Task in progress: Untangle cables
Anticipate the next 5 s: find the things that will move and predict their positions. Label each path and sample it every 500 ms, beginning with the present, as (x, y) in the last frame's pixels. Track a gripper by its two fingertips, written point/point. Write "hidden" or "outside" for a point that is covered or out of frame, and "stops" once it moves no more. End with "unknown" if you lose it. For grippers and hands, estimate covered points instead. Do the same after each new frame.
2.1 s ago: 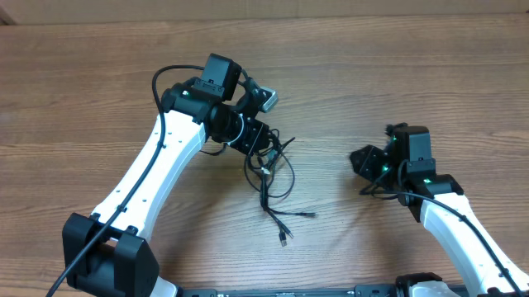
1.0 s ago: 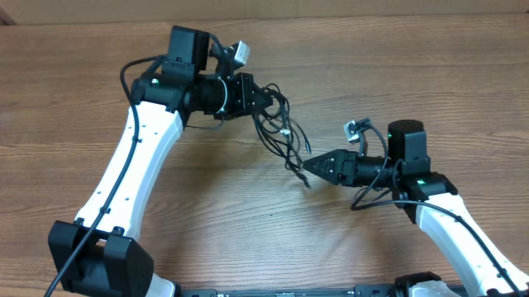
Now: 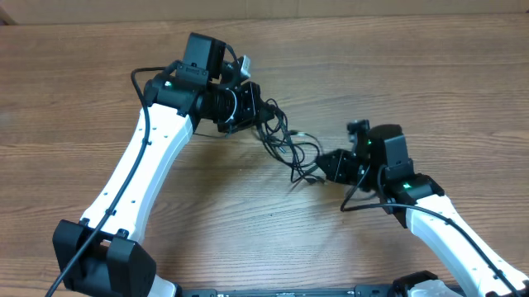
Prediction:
tangled black cables: (288, 143) (260, 154) (279, 161) (283, 163) (283, 167) (281, 170) (275, 168) stops
robot's left gripper: (270, 116)/(271, 116) (242, 123)/(242, 123) (270, 126)/(270, 126) (275, 128)/(275, 128) (282, 128)/(282, 128) (240, 133)/(240, 133) (239, 130)/(239, 130) (265, 131)/(265, 131) (266, 131)/(266, 131) (266, 131)/(266, 131) (260, 131)/(260, 132)
robot's right gripper: (322, 163)/(322, 163) (349, 158)/(360, 168) (302, 165)/(314, 160) (298, 171)/(303, 166) (297, 171)/(297, 171) (335, 153)/(335, 153) (348, 154)/(352, 158) (313, 168)/(325, 161) (323, 139)/(338, 131) (287, 170)/(300, 157) (312, 150)/(312, 150)

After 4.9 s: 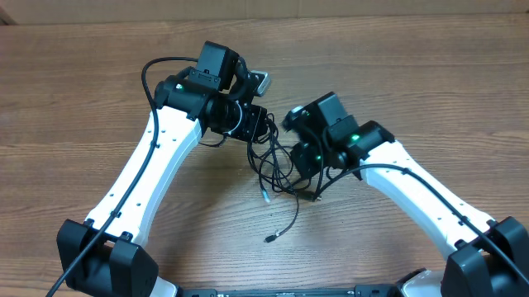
tangled black cables: (277, 169) (271, 167) (294, 177) (304, 178) (305, 176) (308, 167) (309, 166) (310, 167) (307, 162) (303, 158) (299, 162)
robot's left gripper: (264, 131)/(265, 131) (243, 130)/(244, 130) (272, 133)/(272, 133) (289, 136)/(289, 136) (291, 135)/(291, 135) (298, 120)/(298, 120) (298, 114)/(305, 114) (273, 135)/(295, 136) (268, 144)/(288, 153) (277, 129)/(288, 138) (280, 137)/(280, 137)
robot's right gripper: (298, 158)/(298, 158) (372, 139)/(392, 150) (337, 138)/(366, 149) (303, 142)/(315, 139) (302, 139)/(311, 136) (303, 142)/(309, 141) (305, 141)/(305, 141) (305, 140)/(305, 140) (304, 133)/(304, 133) stops

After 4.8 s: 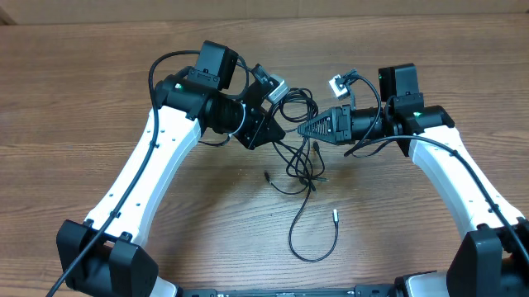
tangled black cables: (302, 158) (296, 167) (289, 165) (286, 164) (292, 166) (292, 166) (293, 166) (293, 165) (293, 162) (287, 163) (285, 167)
robot's left gripper: (282, 135)/(282, 135) (267, 134)/(267, 134) (264, 131)/(264, 131) (260, 130)/(261, 130) (279, 136)/(279, 136) (276, 134)/(283, 140) (277, 144)/(283, 148) (270, 139)/(275, 142) (273, 140)/(279, 143) (281, 130)/(282, 130) (277, 134)/(277, 134)
robot's right gripper: (301, 131)/(301, 131) (311, 139)/(311, 139) (335, 142)/(335, 142) (312, 142)/(322, 144) (291, 146)/(298, 145) (295, 140)/(295, 140) (286, 132)/(286, 132) (291, 125)/(291, 125) (286, 110)/(286, 110) (287, 127)/(287, 127) (292, 132)/(292, 132)

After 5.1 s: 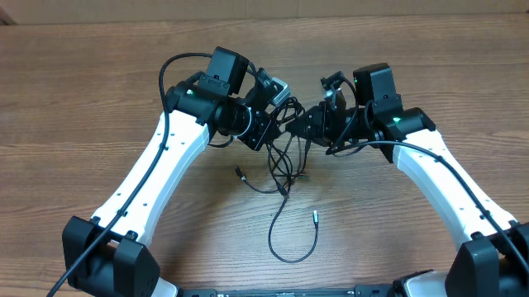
tangled black cables: (285, 168) (287, 170) (287, 174) (287, 177) (287, 177) (288, 177) (288, 183) stops
robot's left gripper: (278, 135)/(278, 135) (286, 138)/(286, 138) (282, 141)/(282, 142) (275, 143)/(275, 143) (274, 143)/(275, 143) (279, 145)/(279, 145) (293, 149)/(293, 149) (280, 147)/(286, 152) (267, 133)/(279, 140) (271, 126)/(284, 133) (283, 140)/(286, 142)
robot's right gripper: (289, 129)/(292, 130) (287, 120)/(289, 121) (299, 135)/(299, 135) (313, 136)/(317, 138) (291, 127)/(298, 128) (284, 126)/(290, 127) (292, 115)/(293, 116) (304, 132)/(304, 132) (302, 131)/(302, 131) stops

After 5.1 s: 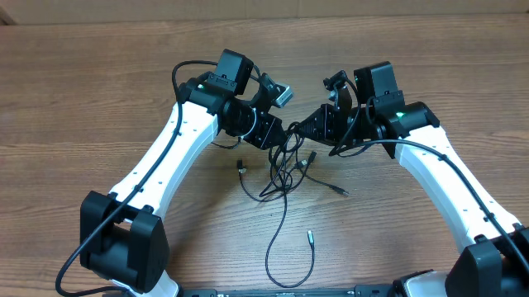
tangled black cables: (285, 184) (269, 159) (259, 148) (256, 146) (254, 144) (252, 154) (250, 167) (252, 166) (253, 166) (252, 164) (256, 161)
robot's left gripper: (284, 141)/(286, 141) (248, 101)/(248, 101) (209, 74)/(209, 74) (142, 48)/(142, 48) (85, 28)/(85, 28) (143, 85)/(169, 76) (186, 94)/(216, 94) (236, 119)/(262, 122) (257, 131)/(275, 131) (273, 130)/(274, 130) (254, 120)/(254, 120)
robot's right gripper: (299, 132)/(299, 132) (313, 142)/(313, 142) (318, 141)/(318, 141) (320, 142)/(320, 142) (326, 143)/(326, 143) (303, 136)/(303, 136) (285, 125)/(285, 125) (283, 121)/(283, 121) (282, 119)/(282, 119) (283, 122)/(284, 122) (309, 129)/(320, 133)

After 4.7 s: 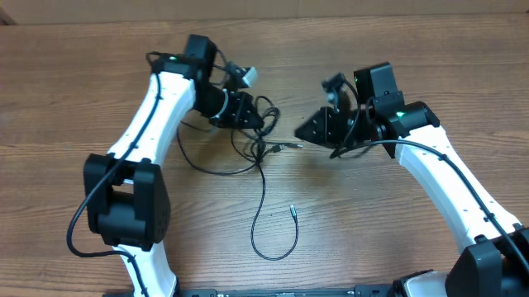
tangled black cables: (252, 163) (258, 160) (264, 157) (271, 158) (278, 164) stops
robot's left gripper: (260, 124)/(260, 124) (264, 115)/(264, 115) (283, 115)/(283, 115) (283, 111)/(285, 112) (258, 131)/(272, 133) (279, 137)/(293, 144) (289, 117)/(302, 125) (296, 124)/(307, 130) (298, 124)/(308, 130) (303, 120)/(304, 121) (286, 113)/(286, 113)
robot's right gripper: (301, 136)/(304, 137) (296, 125)/(306, 127) (281, 124)/(287, 125) (276, 131)/(276, 131) (304, 139)/(304, 139) (311, 137)/(311, 137) (302, 138)/(302, 138) (301, 138)/(301, 138) (300, 139)/(300, 139) (298, 140)/(298, 140) (315, 146)/(315, 146)

